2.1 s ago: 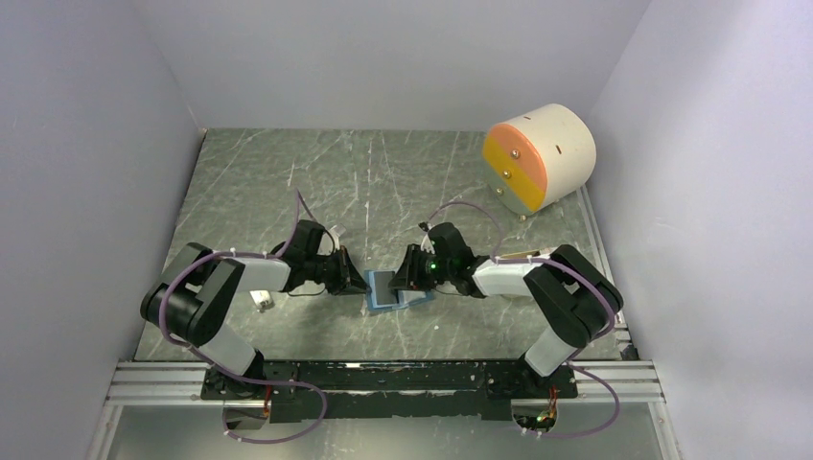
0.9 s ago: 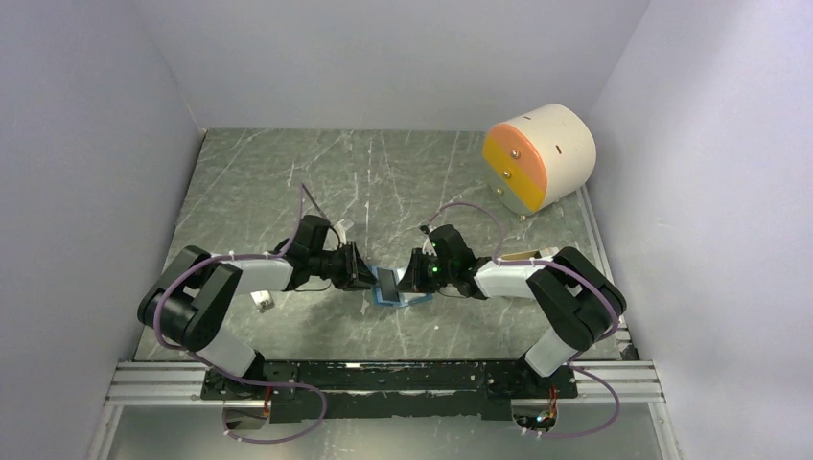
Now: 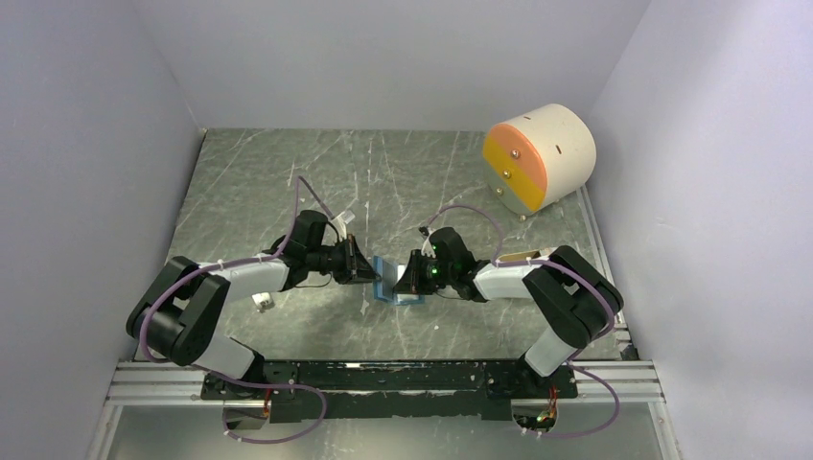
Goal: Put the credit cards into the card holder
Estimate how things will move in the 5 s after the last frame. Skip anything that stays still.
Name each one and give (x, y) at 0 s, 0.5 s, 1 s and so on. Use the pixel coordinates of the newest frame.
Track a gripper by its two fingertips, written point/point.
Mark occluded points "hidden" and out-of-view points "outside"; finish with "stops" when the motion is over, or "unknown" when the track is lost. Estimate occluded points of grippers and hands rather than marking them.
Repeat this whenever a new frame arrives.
dark grey credit card: (387, 281) (387, 281) (385, 284) (388, 286) (392, 286) (397, 286) (405, 287) (408, 289) stops
robot's right gripper: (394, 290)/(396, 290) (394, 291)/(395, 292) (398, 276)/(401, 276) (398, 285)/(400, 285) (397, 286)/(399, 286) (398, 286)/(401, 286) (416, 276)/(424, 275) (455, 234)/(475, 235) (488, 221)/(515, 221) (512, 242)/(539, 237) (529, 255)/(554, 248)

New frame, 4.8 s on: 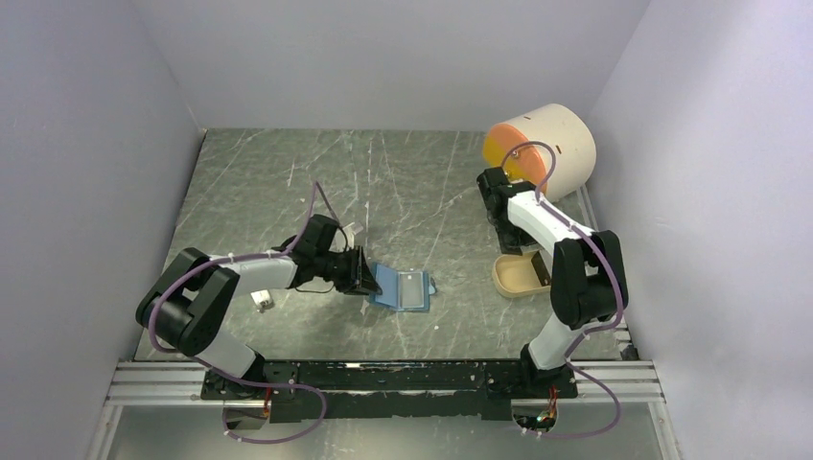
black credit card: (541, 268) hidden hidden hidden hidden hidden (530, 263) (510, 242) (467, 237) (422, 255) (409, 270)
robot's right gripper: (523, 252)/(548, 245) (532, 262)/(554, 253) (541, 262)/(557, 255) (544, 261)/(553, 257) (546, 260)/(551, 258) (544, 259)/(546, 258) (531, 256)/(531, 256) (519, 243)/(519, 243) (469, 229)/(469, 229) (422, 242)/(422, 242) (416, 268)/(416, 268)

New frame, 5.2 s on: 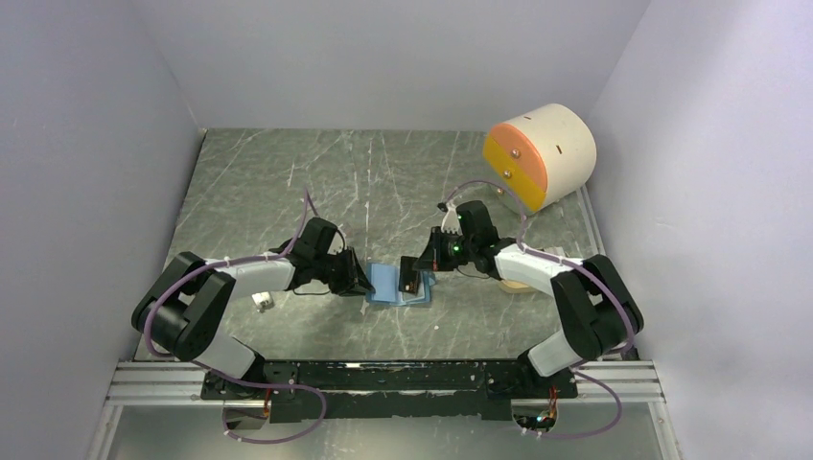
black credit card: (409, 274) (407, 276) (408, 279) (406, 280) (405, 280) (404, 282) (406, 277) (457, 218) (516, 242) (532, 258) (535, 265)
robot's right gripper: (414, 267)/(414, 267) (412, 267)/(412, 267) (413, 270)/(413, 270) (411, 271)/(411, 271) (411, 271)/(411, 271) (410, 272)/(410, 272) (410, 276)/(410, 276) (461, 209)/(461, 209) (526, 230)/(526, 230) (531, 256)/(531, 256) (534, 253)/(537, 252)

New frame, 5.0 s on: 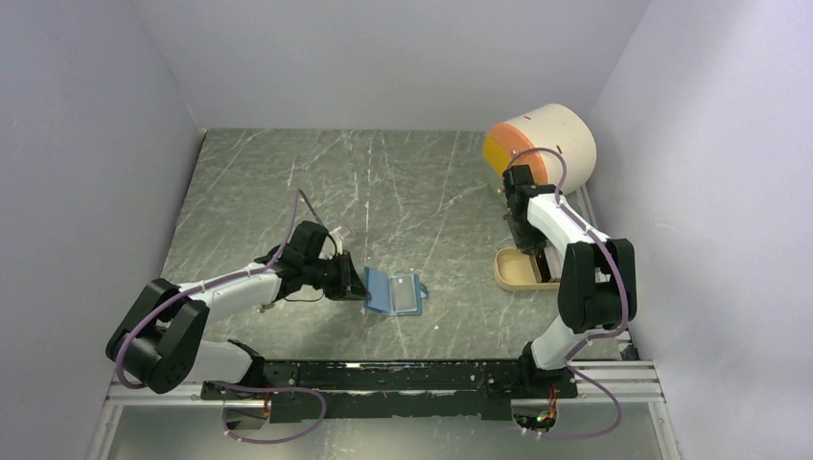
robot's right gripper: (534, 253)/(537, 253) (535, 259)/(543, 256) (533, 262)/(542, 259) (538, 258)/(546, 255) (542, 257)/(553, 253) (542, 261)/(560, 255) (550, 261)/(558, 259) (553, 259)/(557, 258) (554, 258)/(561, 256) (555, 257)/(556, 257) (543, 255)/(543, 255)

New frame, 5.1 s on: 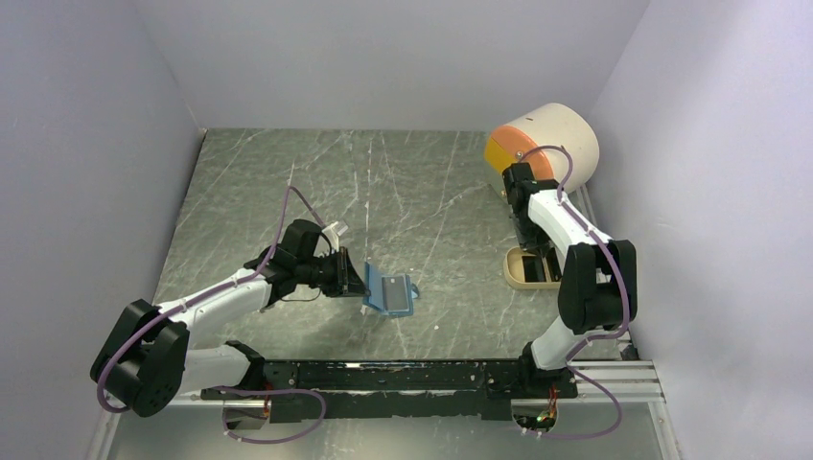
black credit card: (546, 264) (526, 233) (478, 239) (423, 256) (404, 269) (395, 281) (389, 288) stops
robot's left gripper: (368, 293)/(370, 292) (366, 288)/(366, 288) (367, 290)/(367, 289) (361, 291)/(364, 289) (356, 297)/(359, 295) stops
robot's right gripper: (542, 254)/(542, 254) (534, 236)/(534, 236) (479, 210)/(479, 210) (424, 245)/(424, 245) (405, 264)/(405, 264) (397, 281)/(397, 281) stops

